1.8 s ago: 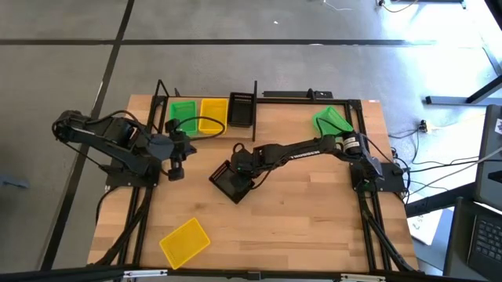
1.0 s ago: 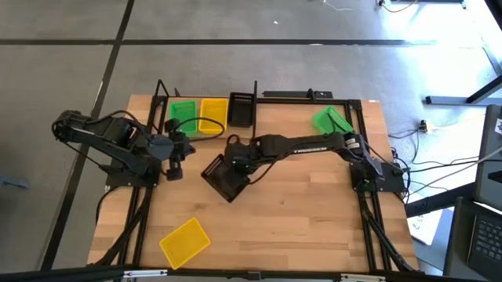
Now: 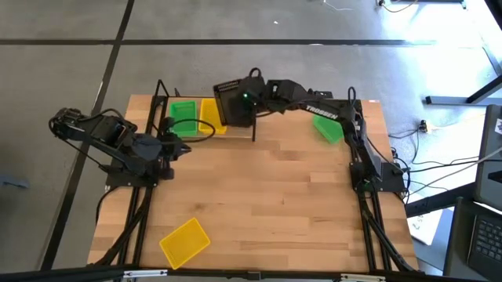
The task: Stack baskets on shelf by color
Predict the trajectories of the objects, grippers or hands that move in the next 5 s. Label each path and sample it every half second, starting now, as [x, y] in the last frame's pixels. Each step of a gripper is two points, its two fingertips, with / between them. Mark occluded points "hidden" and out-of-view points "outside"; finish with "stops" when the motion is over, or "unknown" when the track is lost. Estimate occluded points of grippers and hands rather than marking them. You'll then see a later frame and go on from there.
black plastic basket: [232, 103] [231, 99] [229, 101] [227, 103] [226, 103] [224, 103] [223, 104] [220, 109] [221, 110] [227, 112] [234, 114]
robot's left gripper: [192, 150]/[192, 151] [197, 123]/[198, 124] [207, 98]/[210, 103] [212, 88]/[214, 93] [211, 87]/[213, 91] [212, 87]/[213, 88] [213, 89]/[213, 89] [213, 92]/[213, 92] [211, 92]/[211, 92] [228, 92]/[228, 92] [234, 94]/[234, 94]

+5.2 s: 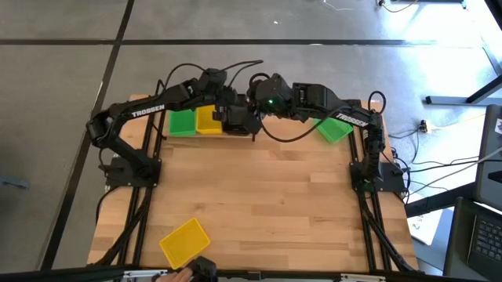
robot's left gripper: [233, 93]/[233, 94] [236, 88]/[236, 91] [222, 91]/[224, 94] [198, 112]/[200, 114] [187, 150]/[188, 152] [181, 177]/[183, 179] [181, 203]/[183, 205] [182, 218]/[184, 221] [186, 224]/[187, 226] stops
robot's right gripper: [246, 102]/[250, 97] [249, 96]/[253, 91] [268, 88]/[271, 83] [291, 84]/[295, 79] [291, 95]/[294, 90] [278, 119]/[279, 114] [278, 140]/[276, 135] stops

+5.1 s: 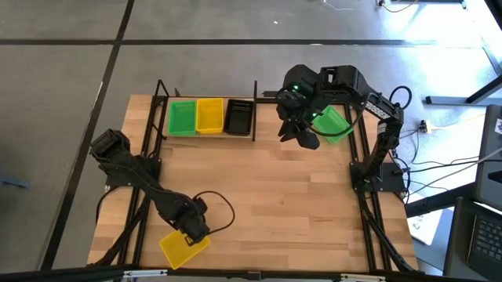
yellow plastic basket: [184, 243] [184, 243] [185, 244] [184, 245] [184, 239] [192, 193] [202, 144] [208, 113] [209, 114] stops
robot's left gripper: [188, 222]/[189, 225] [189, 222]/[190, 224] [190, 222]/[191, 225] [191, 225]/[191, 226] [191, 220]/[191, 220] [193, 184]/[193, 184] [201, 128]/[201, 128] [195, 98]/[195, 98] [197, 100]/[197, 100] [197, 101]/[199, 101] [200, 102]/[202, 102]
robot's right gripper: [281, 142]/[279, 137] [281, 142]/[279, 137] [282, 144]/[280, 139] [282, 145]/[280, 140] [282, 145]/[280, 140] [282, 145]/[279, 140] [280, 144]/[277, 139] [277, 142]/[274, 137] [269, 111]/[269, 106] [270, 104]/[271, 98] [270, 104]/[271, 98]

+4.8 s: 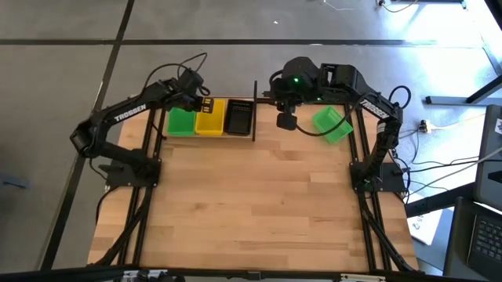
green plastic basket: [333, 125] [333, 125] [333, 125] [333, 125] [333, 125] [333, 125] [332, 125] [315, 134] [287, 150] [260, 169] [257, 170]
robot's left gripper: [199, 104]/[201, 104] [198, 97]/[200, 98] [199, 104]/[201, 105] [204, 112]/[206, 114] [207, 118]/[209, 120] stops
robot's right gripper: [270, 104]/[271, 98] [281, 100]/[283, 94] [303, 100]/[306, 96] [321, 120]/[326, 118] [318, 126]/[322, 124] [319, 128]/[323, 126] [319, 131]/[323, 128] [309, 138]/[309, 138] [284, 162]/[284, 162] [270, 180]/[270, 180] [267, 184]/[266, 183]

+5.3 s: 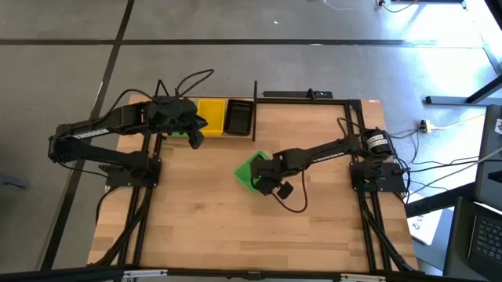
green plastic basket: [256, 171] [256, 171] [256, 172] [257, 172] [257, 172] [255, 174] [246, 170] [216, 142] [183, 117] [177, 107] [181, 110]
robot's left gripper: [207, 121]/[208, 123] [203, 126]/[205, 128] [213, 140]/[216, 143] [234, 160]/[237, 164] [244, 164]/[246, 168] [243, 163]/[245, 167] [240, 170]/[240, 170] [203, 143]/[203, 143] [169, 123]/[169, 123] [164, 114]/[164, 114] [168, 114]/[168, 114]
robot's right gripper: [264, 183]/[262, 180] [266, 181]/[263, 177] [264, 176]/[262, 170] [271, 169]/[270, 163] [276, 167]/[274, 160] [277, 167]/[276, 161] [277, 167]/[276, 161] [276, 167]/[275, 160] [275, 163]/[274, 157] stops

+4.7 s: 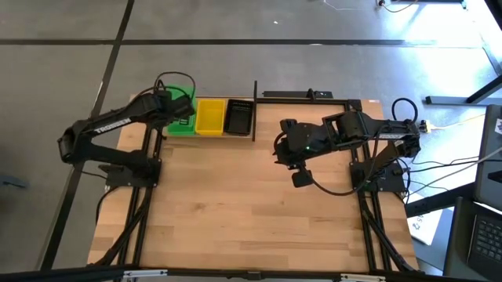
green plastic basket: [180, 107] [181, 111] [181, 111] [181, 113] [181, 114] stops
robot's left gripper: [166, 112]/[166, 112] [168, 114]/[168, 114] [168, 114]/[168, 114] [166, 112]/[168, 113] [170, 111]/[170, 111] [168, 111]/[168, 111] [172, 109]/[172, 109] [176, 117]/[176, 117] [158, 126]/[158, 126] [147, 135]/[147, 135] [149, 136]/[149, 136]
robot's right gripper: [275, 162]/[274, 155] [276, 162]/[275, 155] [276, 162]/[275, 155] [275, 154]/[275, 148] [275, 152]/[274, 145] [275, 152]/[274, 145] [276, 145]/[276, 139] [281, 125]/[281, 124] [317, 131]/[317, 131] [337, 140]/[337, 140] [356, 141]/[356, 141]

